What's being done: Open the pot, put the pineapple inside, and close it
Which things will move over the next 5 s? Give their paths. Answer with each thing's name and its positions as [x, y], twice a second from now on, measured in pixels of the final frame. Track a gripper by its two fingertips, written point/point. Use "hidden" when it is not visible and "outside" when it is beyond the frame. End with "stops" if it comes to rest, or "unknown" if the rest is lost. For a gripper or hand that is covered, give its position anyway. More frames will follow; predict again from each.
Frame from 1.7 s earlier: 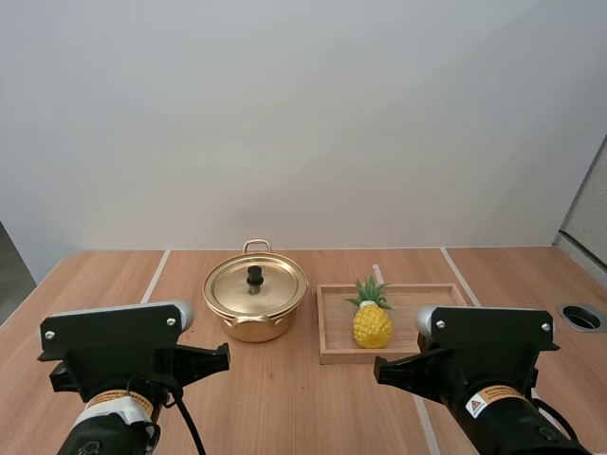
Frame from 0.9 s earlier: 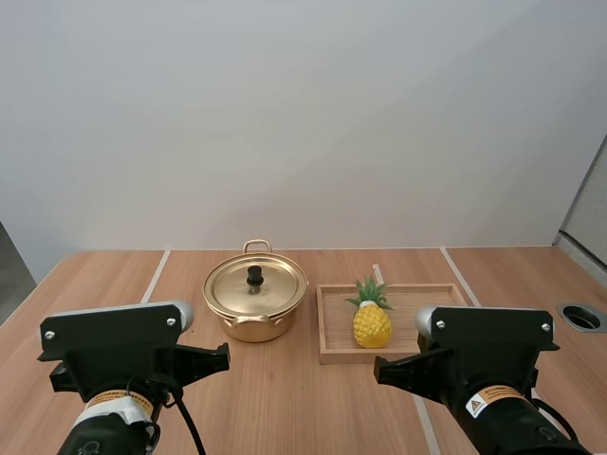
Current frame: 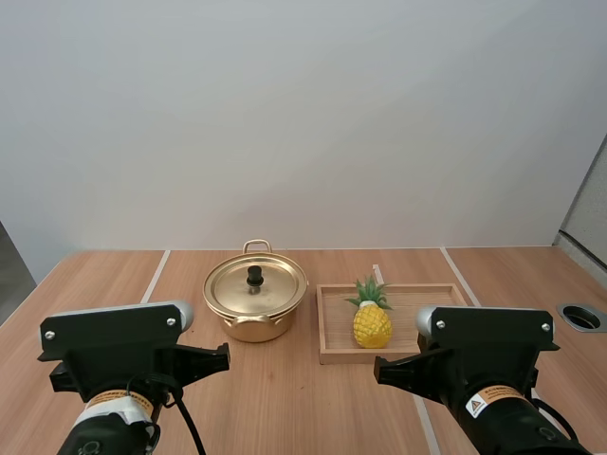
robot's left gripper: [166, 327]/[166, 327] [166, 327]/[166, 327] [166, 327]/[166, 327] [166, 310]/[166, 310] [146, 190]/[146, 190] [84, 81]/[84, 81] outside outside outside [203, 25]/[203, 25] [210, 51]/[210, 51]
robot's right gripper: [427, 340]/[427, 340] [427, 340]/[427, 340] [425, 340]/[425, 340] [429, 326]/[429, 326] [502, 198]/[502, 198] [539, 89]/[539, 89] outside outside outside [482, 27]/[482, 27] [470, 79]/[470, 79]

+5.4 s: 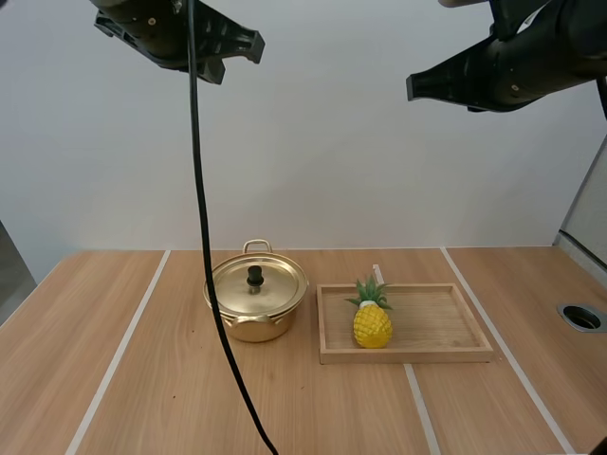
robot's left gripper: [214, 65]/[214, 65] [214, 107]/[237, 112] [214, 137]/[258, 147] [222, 219]/[262, 228] [231, 239]/[270, 249] [235, 256]/[271, 265] [242, 268]/[277, 274] [241, 271]/[275, 278] [241, 269]/[275, 277] [243, 273]/[276, 280] [249, 275]/[272, 278]
robot's right gripper: [465, 90]/[465, 90] [461, 103]/[461, 103] [461, 103]/[461, 103] [461, 104]/[461, 104] [452, 111]/[452, 111] stops

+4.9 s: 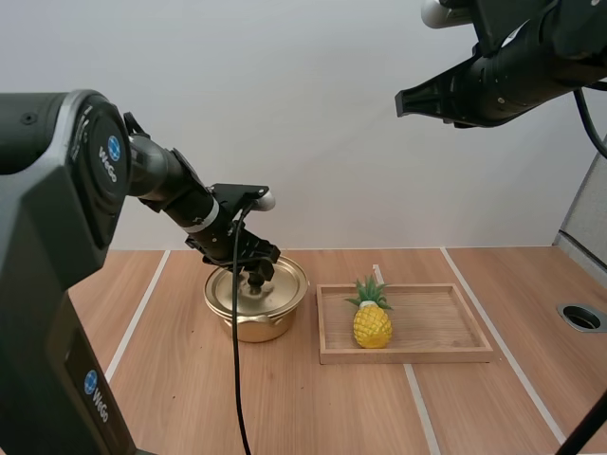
gold pot lid with black knob: [256, 285] [255, 284] [245, 224] [219, 107] [178, 27] [144, 0] stops
robot's left gripper: [246, 273]/[274, 279] [256, 274]/[270, 276] [245, 209]/[260, 212] [212, 86]/[232, 90] outside outside outside stops
robot's right gripper: [450, 113]/[450, 113] [450, 113]/[450, 113] [448, 112]/[448, 112] [446, 118]/[446, 118] [440, 117]/[440, 117] [425, 118]/[425, 118] [399, 163]/[399, 163] [390, 179]/[400, 178] [373, 197]/[420, 193] [365, 238]/[409, 236] [358, 297]/[400, 292]

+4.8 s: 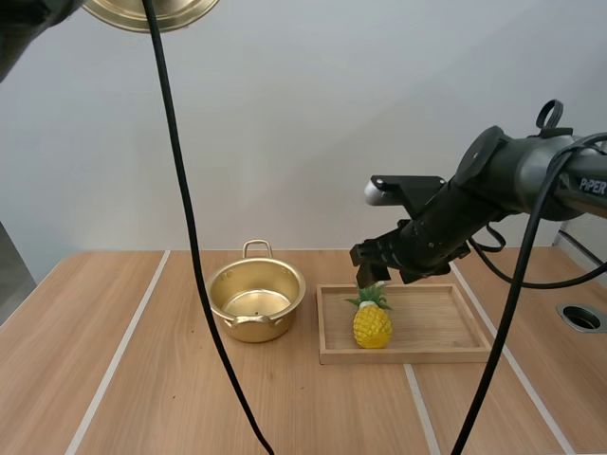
yellow toy pineapple: [371, 317] [371, 317] [371, 317] [372, 317] [373, 317] [373, 298] [382, 230] [396, 176] [387, 157] [342, 172] [290, 204]
robot's right gripper: [361, 281]/[404, 278] [357, 306]/[397, 302] [352, 314]/[390, 311] [353, 325]/[390, 321] [354, 325]/[389, 322] [353, 311]/[388, 309] [360, 235]/[399, 232] [370, 179]/[416, 171] [362, 157]/[410, 149] [328, 185]/[367, 172] [276, 226]/[310, 208]

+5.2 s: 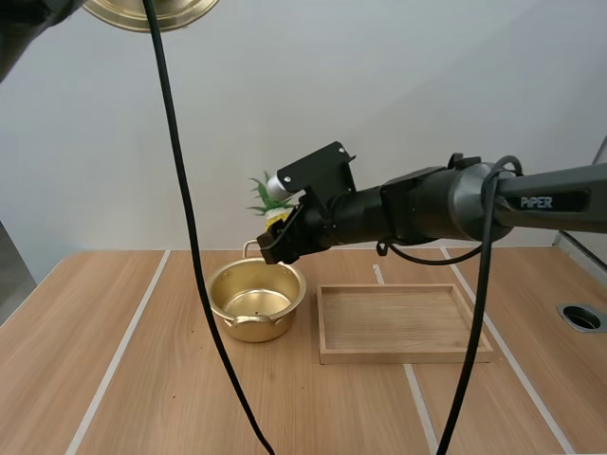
yellow toy pineapple: [278, 219] [260, 263] [261, 285] [255, 287] [250, 288] stops
robot's right gripper: [260, 244]/[292, 225] [244, 281]/[275, 267] [244, 300]/[275, 291] [235, 307]/[266, 300] [236, 311]/[266, 305] [238, 309]/[270, 304] [239, 309]/[271, 304] [239, 308]/[272, 303] [260, 266]/[297, 259] [279, 188]/[323, 181] [357, 116]/[411, 114]

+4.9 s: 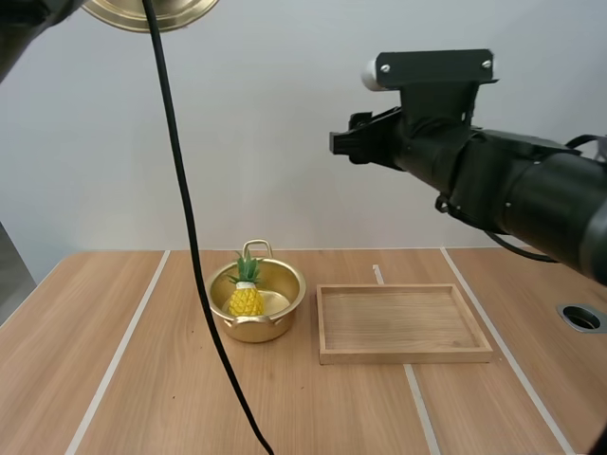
gold pot lid with black knob: [149, 0] [149, 0] [175, 12] [218, 77] [250, 175] [251, 231] [247, 257] [247, 273] [249, 283] stops
robot's left gripper: outside outside outside [217, 64]/[238, 68] [246, 146]/[263, 150] [248, 213]/[263, 216] [248, 240]/[263, 245] [246, 255]/[260, 260] [251, 266]/[265, 271] [254, 265]/[268, 270] [255, 270]/[268, 275]
robot's right gripper: [349, 130]/[402, 128] [477, 94]/[480, 95] [501, 116]/[501, 116] [495, 140]/[495, 140] stops

